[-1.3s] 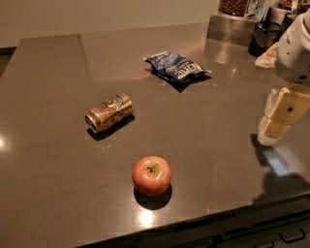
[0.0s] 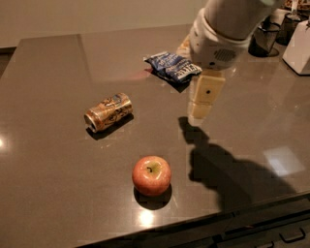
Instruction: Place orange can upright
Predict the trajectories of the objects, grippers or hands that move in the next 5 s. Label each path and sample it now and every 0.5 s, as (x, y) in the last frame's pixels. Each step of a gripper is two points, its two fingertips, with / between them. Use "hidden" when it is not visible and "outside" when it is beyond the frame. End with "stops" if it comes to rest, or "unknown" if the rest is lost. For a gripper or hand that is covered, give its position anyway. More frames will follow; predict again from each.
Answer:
orange can: (109, 113) (109, 113) (109, 113) (109, 113) (109, 113) (109, 113) (109, 113) (110, 113) (111, 108) (115, 99) (122, 91)
robot gripper: (195, 122)/(178, 53) (168, 126)/(146, 60) (141, 129)/(114, 67) (119, 135)/(87, 76) (114, 142)/(78, 89) (114, 142)/(77, 94) (115, 141)/(79, 99) (114, 137)/(88, 105) (111, 127)/(95, 101) (111, 116)/(100, 91) (113, 105)/(104, 83)

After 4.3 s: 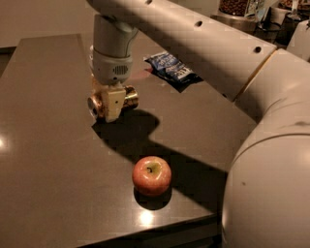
orange can: (113, 102) (120, 94) (126, 86) (132, 81) (137, 85) (138, 86) (139, 88) (140, 90) (141, 92) stops
robot gripper: (110, 120)/(98, 94) (113, 108)/(103, 86) (115, 97)/(107, 77) (117, 89)/(112, 71) (119, 86)/(121, 70) (121, 85)/(124, 70) (123, 84)/(127, 71) (124, 85)/(130, 72) (125, 86)/(132, 74) stops

